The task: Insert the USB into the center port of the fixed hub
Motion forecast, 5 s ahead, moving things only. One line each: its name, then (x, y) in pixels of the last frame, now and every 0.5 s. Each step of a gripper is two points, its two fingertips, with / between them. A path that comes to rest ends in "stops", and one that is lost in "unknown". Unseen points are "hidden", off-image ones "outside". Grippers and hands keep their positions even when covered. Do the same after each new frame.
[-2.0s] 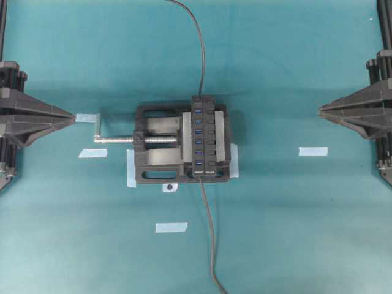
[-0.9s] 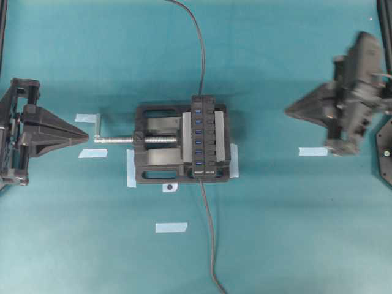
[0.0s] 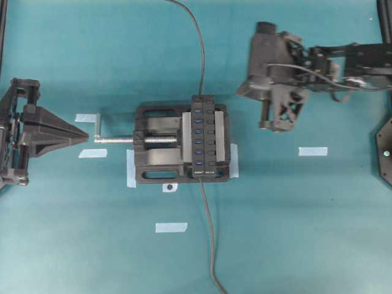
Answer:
black USB plug: (198, 100) (198, 100) (198, 100) hidden hidden hidden hidden hidden hidden (198, 107) (198, 110)
right gripper: (237, 94)/(238, 91) (222, 100)/(223, 91) (205, 110)/(205, 92) (197, 111)/(197, 92) (198, 108)/(198, 95) (198, 104)/(198, 98) (198, 103)/(198, 99) (197, 102)/(197, 98) (196, 101)/(196, 97) (195, 109)/(195, 104) (195, 114)/(195, 109)

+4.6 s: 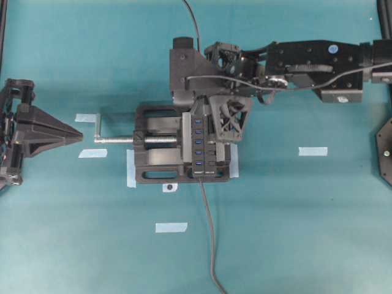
black USB plug: (198, 107) (198, 111) (197, 115) (197, 118) (197, 120) (197, 121) (198, 123) (198, 124) (198, 126) stops
right gripper: (195, 111)/(195, 106) (195, 115)/(195, 110) (195, 119)/(195, 114) (196, 122)/(196, 117) (196, 123)/(196, 118) (196, 125)/(196, 120) (197, 127)/(197, 122) (198, 129)/(197, 124) (198, 130)/(197, 125) stops

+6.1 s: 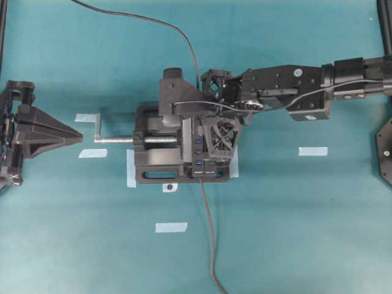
right gripper: (199, 133)/(198, 128) (199, 136)/(198, 125) (199, 139)/(198, 122) (198, 143)/(197, 119) (205, 138)/(203, 120) (214, 135)/(213, 127) (219, 134)/(219, 131) stops

